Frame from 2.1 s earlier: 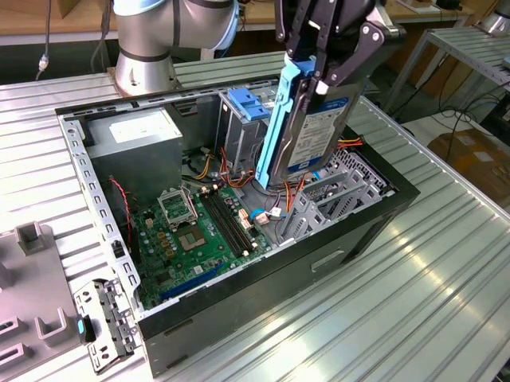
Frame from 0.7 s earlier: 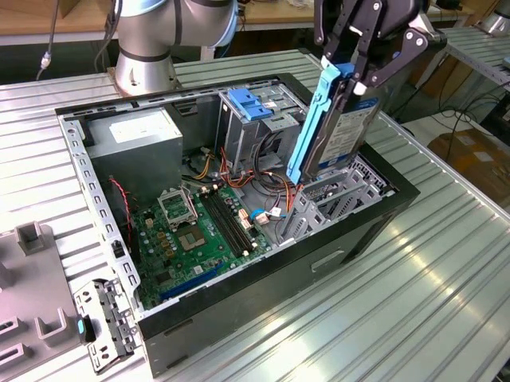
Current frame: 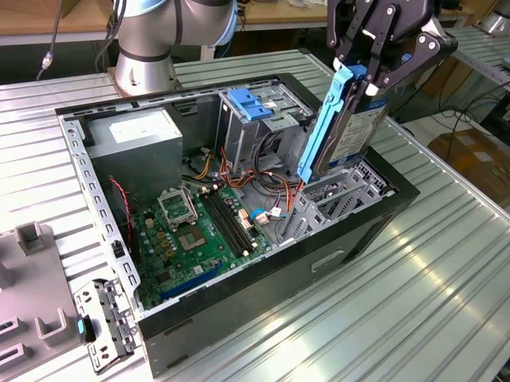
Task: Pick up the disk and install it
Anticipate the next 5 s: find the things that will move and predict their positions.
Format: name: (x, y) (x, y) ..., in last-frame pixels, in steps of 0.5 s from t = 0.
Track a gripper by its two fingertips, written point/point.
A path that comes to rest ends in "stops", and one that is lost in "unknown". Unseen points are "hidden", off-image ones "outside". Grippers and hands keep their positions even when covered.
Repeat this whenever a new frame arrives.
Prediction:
hard disk in blue caddy: (353, 123) (355, 123) (356, 123) (356, 123) (358, 128) (358, 134) (356, 139) (355, 142) (354, 144) stops
gripper: (342, 95)/(358, 108) (344, 95)/(360, 108) (344, 95)/(361, 108) (344, 95)/(361, 108) (343, 99)/(359, 113) (346, 108)/(362, 121) (344, 113)/(359, 126) (343, 116)/(358, 129) (343, 118)/(358, 131) stops

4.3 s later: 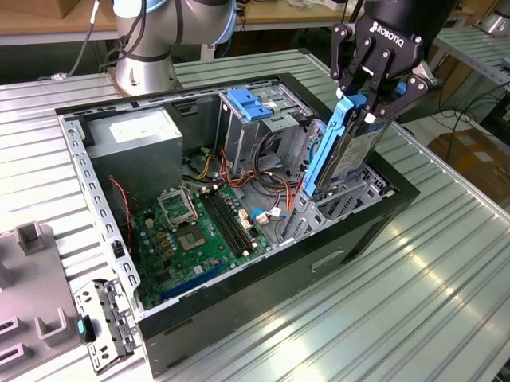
hard disk in blue caddy: (354, 145) (353, 146) (353, 147) (352, 149) (351, 150) (350, 152) (350, 154) (349, 155) (346, 161) (343, 167) (340, 171)
gripper: (342, 119)/(357, 132) (342, 121)/(357, 134) (342, 122)/(356, 135) (341, 123)/(356, 136) (341, 123)/(356, 136) (340, 125)/(355, 138) (339, 128)/(353, 141) (337, 132)/(351, 145) (334, 138)/(348, 151) (331, 144)/(345, 157) (329, 151)/(341, 163)

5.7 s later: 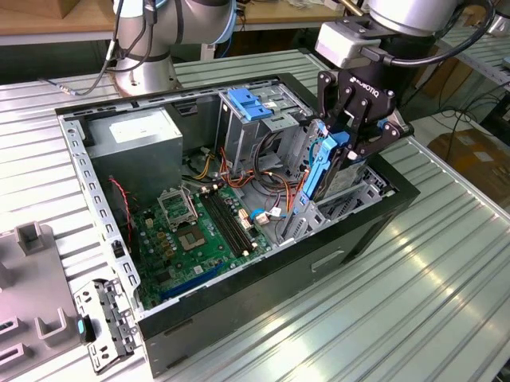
hard disk in blue caddy: (339, 172) (335, 181) (330, 191) (326, 200) (321, 209) stops
gripper: (329, 151)/(341, 163) (327, 149)/(344, 165) (325, 154)/(341, 170) (329, 164)/(333, 167) (331, 165)/(331, 166) (330, 168)/(330, 168) stops

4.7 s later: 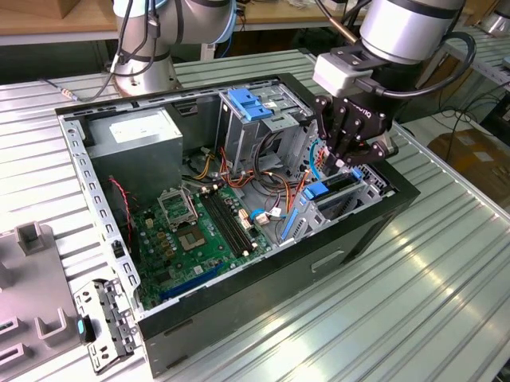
gripper: (331, 170)/(332, 171) (334, 169)/(334, 170) (335, 169)/(335, 169) (336, 168)/(336, 168) (340, 166)/(340, 167) (346, 164)/(346, 164) (353, 161)/(353, 161) (353, 161)/(353, 161) (356, 156)/(356, 157) (357, 151)/(357, 151) (358, 150)/(358, 150)

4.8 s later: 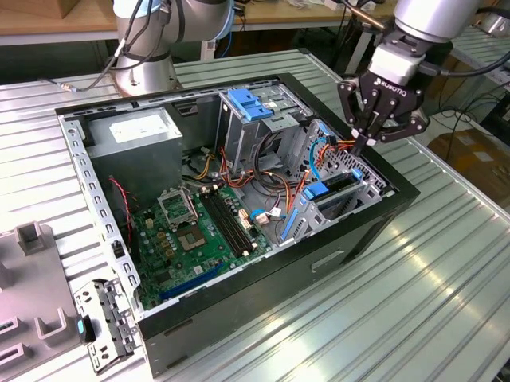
gripper: (358, 150)/(358, 150) (359, 149)/(359, 149) (365, 144)/(366, 145) (368, 141)/(368, 142) (368, 141)/(369, 141) (369, 141)/(369, 141) (371, 139)/(372, 139) (364, 135)/(373, 138) (360, 133)/(369, 136) (357, 134)/(370, 137) (357, 136)/(370, 139)

